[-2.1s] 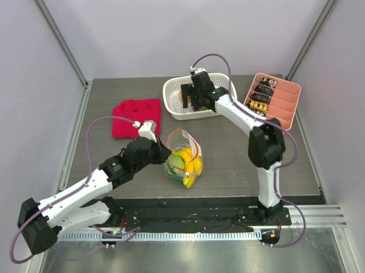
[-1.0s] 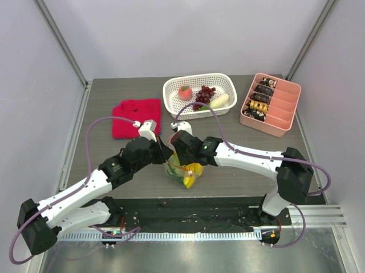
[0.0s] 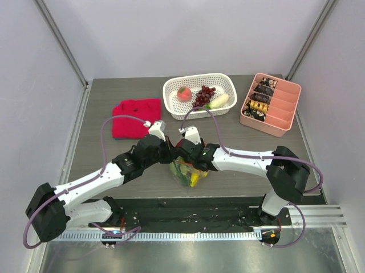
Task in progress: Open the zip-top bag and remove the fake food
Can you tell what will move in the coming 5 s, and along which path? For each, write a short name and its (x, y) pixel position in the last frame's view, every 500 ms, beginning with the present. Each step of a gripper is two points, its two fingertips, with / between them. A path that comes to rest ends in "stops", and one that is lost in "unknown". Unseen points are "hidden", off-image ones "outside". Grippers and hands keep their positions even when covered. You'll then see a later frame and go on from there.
clear zip-top bag with orange zipper: (188, 163) (190, 166) (192, 170) (193, 171) (193, 172) (194, 172) (195, 172) (195, 172) (193, 172) (194, 171) (192, 169)
green toy cabbage: (181, 167) (186, 167) (190, 171) (189, 170) (189, 170) (189, 168) (190, 164) (193, 159) (191, 151) (194, 123) (195, 99)
yellow toy banana bunch: (195, 167) (198, 172) (201, 179) (202, 178) (203, 178) (204, 178) (205, 178) (205, 178) (205, 178) (204, 177) (201, 176)
toy green onion: (181, 173) (183, 177) stops
robot's right gripper: (191, 160)/(201, 157) (193, 162)/(200, 159) (199, 153)/(199, 153) (194, 157)/(195, 157) (180, 173)/(197, 165) (180, 172)/(196, 164) (189, 167)/(192, 166) (192, 160)/(198, 157) (189, 152)/(196, 150) (199, 97)/(208, 97) (194, 97)/(202, 96)

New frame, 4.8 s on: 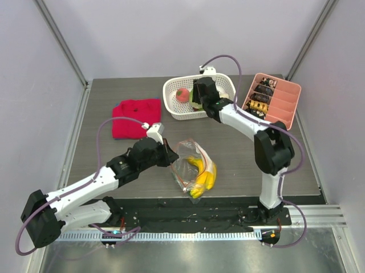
clear zip-top bag with orange zipper: (194, 169) (189, 168) (190, 167) (194, 168) (196, 169) (197, 169) (199, 166) (200, 164) (201, 164) (200, 162) (205, 162)
green toy cabbage: (198, 99) (189, 100) (183, 106) stops
yellow toy banana bunch: (202, 176) (198, 175) (199, 175) (202, 176) (204, 176) (206, 175) (210, 173) (211, 170) (210, 170) (204, 168) (202, 166)
toy green onion: (187, 179) (180, 176) (181, 176) (183, 177) (185, 178) (186, 178) (190, 176) (192, 175) (193, 175) (192, 172) (198, 169)
robot's left gripper: (177, 155)/(177, 155) (174, 154)/(174, 154) (177, 155)/(177, 155) (187, 153)/(187, 153) (189, 153)/(189, 153) (184, 153)/(184, 153) (183, 154)/(183, 154) (186, 151)/(186, 151) (187, 151)/(187, 151) (185, 147)/(192, 148) (167, 150)/(179, 149)
robot's right gripper: (196, 94)/(204, 94) (184, 93)/(201, 91) (193, 109)/(212, 106) (199, 153)/(204, 151) (194, 159)/(196, 158) (192, 162)/(200, 157) (191, 158)/(203, 152) (199, 161)/(210, 155) (206, 161)/(212, 157) (201, 159)/(207, 156) (206, 159)/(213, 157)

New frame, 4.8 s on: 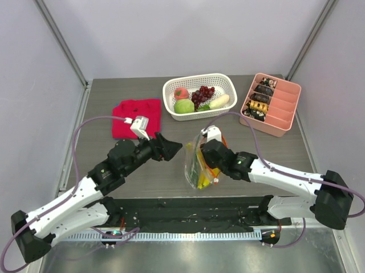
clear zip-top bag with orange zipper: (204, 161) (206, 165) (206, 169) (206, 173) (207, 174) (207, 175) (210, 172) (212, 174) (212, 179) (210, 177) (203, 164)
yellow toy banana bunch: (202, 166) (201, 167) (199, 173) (199, 177) (199, 180) (200, 180) (203, 176) (206, 178) (206, 185) (205, 181) (215, 161)
toy green onion: (195, 169) (201, 170) (202, 175) (202, 180) (204, 183) (204, 184) (208, 181) (211, 184) (210, 190) (206, 189) (200, 175)
robot's left gripper: (170, 142)/(182, 143) (177, 162)/(187, 161) (182, 159)/(189, 159) (173, 156)/(181, 156) (176, 156)/(182, 158) (179, 157)/(179, 157) (166, 153)/(166, 153) (177, 158)/(183, 165) (184, 160)/(185, 172) (181, 166)/(181, 166) (171, 155)/(171, 155)
robot's right gripper: (205, 158)/(212, 155) (202, 159)/(207, 157) (199, 166)/(203, 163) (197, 169)/(202, 166) (196, 172)/(199, 168) (196, 172)/(200, 169) (205, 166)/(209, 163) (204, 170)/(208, 166) (201, 176)/(204, 172) (201, 171)/(204, 167) (217, 155)/(222, 153)

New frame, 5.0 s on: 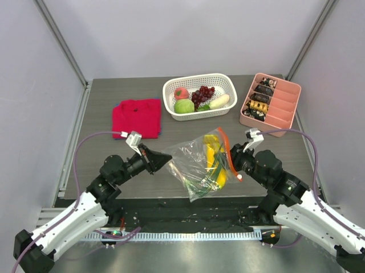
clear zip-top bag with orange zipper: (203, 164) (199, 159) (200, 162) (198, 164) (197, 164) (198, 166) (201, 169) (199, 169) (187, 164) (182, 162) (182, 162)
yellow toy banana bunch: (215, 161) (222, 153) (220, 153) (217, 154) (215, 153) (215, 151) (218, 142) (209, 115) (206, 91) (209, 92) (209, 96)
toy green onion: (200, 175) (197, 170) (197, 173) (195, 173) (194, 174) (196, 176) (200, 181) (198, 180) (184, 174) (177, 172) (178, 171)
robot's left gripper: (171, 155)/(171, 155) (167, 154)/(167, 154) (162, 156)/(170, 157) (187, 129)/(202, 130) (195, 135)/(214, 136) (197, 142)/(200, 142) (194, 147)/(194, 147) (194, 148)/(194, 148) (183, 144)/(183, 144) stops
robot's right gripper: (216, 155)/(222, 154) (226, 147)/(233, 147) (223, 149)/(230, 149) (219, 149)/(226, 148) (217, 148)/(224, 147) (218, 146)/(225, 145) (227, 136)/(234, 136) (209, 116)/(217, 115) (210, 74)/(218, 75) (210, 91)/(219, 90) (213, 108)/(230, 108)

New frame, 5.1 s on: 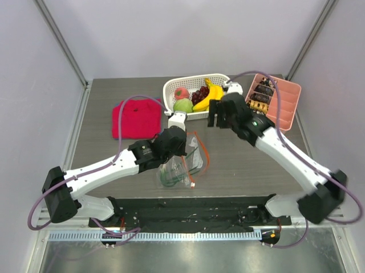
clear zip-top bag with orange zipper: (182, 162) (184, 163) (183, 162) (185, 163) (184, 162) (177, 158) (176, 158) (178, 158) (182, 159) stops
robot's left gripper: (185, 143)/(185, 143) (191, 146)/(191, 146) (192, 146)/(192, 146) (196, 146)/(196, 146) (196, 146)/(201, 147) (161, 142)/(167, 141) (147, 153)/(148, 152) (156, 155)/(156, 155) (159, 156)/(159, 156) (160, 157)/(160, 157) (154, 158)/(160, 155)
robot's right gripper: (210, 119)/(228, 118) (203, 154)/(204, 154) (202, 150)/(207, 149) (200, 152)/(200, 152) (192, 151)/(192, 151) (191, 150)/(191, 150) (190, 155)/(191, 155) (184, 159)/(188, 159) (181, 160)/(187, 161) (185, 162)/(190, 162) (186, 161)/(186, 162)

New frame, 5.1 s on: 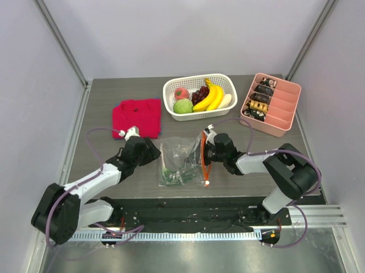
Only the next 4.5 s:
toy green onion: (177, 171) (178, 171) (179, 172) (185, 165) (205, 149) (218, 129) (213, 104) (200, 86) (199, 89) (199, 95)
robot's left gripper: (150, 156)/(159, 152) (148, 150)/(160, 141) (162, 143)/(166, 139) (159, 141)/(159, 141) (152, 146)/(152, 146) (151, 150)/(151, 150) (152, 152)/(152, 151) (153, 151)/(153, 150) (156, 149)/(156, 149) (147, 148)/(161, 141)
robot's right gripper: (186, 161)/(186, 161) (186, 162)/(186, 162) (186, 163)/(186, 163) (193, 159)/(193, 159) (221, 150)/(221, 150) (236, 140)/(236, 140) (220, 95)/(220, 95) (207, 77)/(207, 77) (203, 87)/(203, 88) (192, 93)/(207, 102)

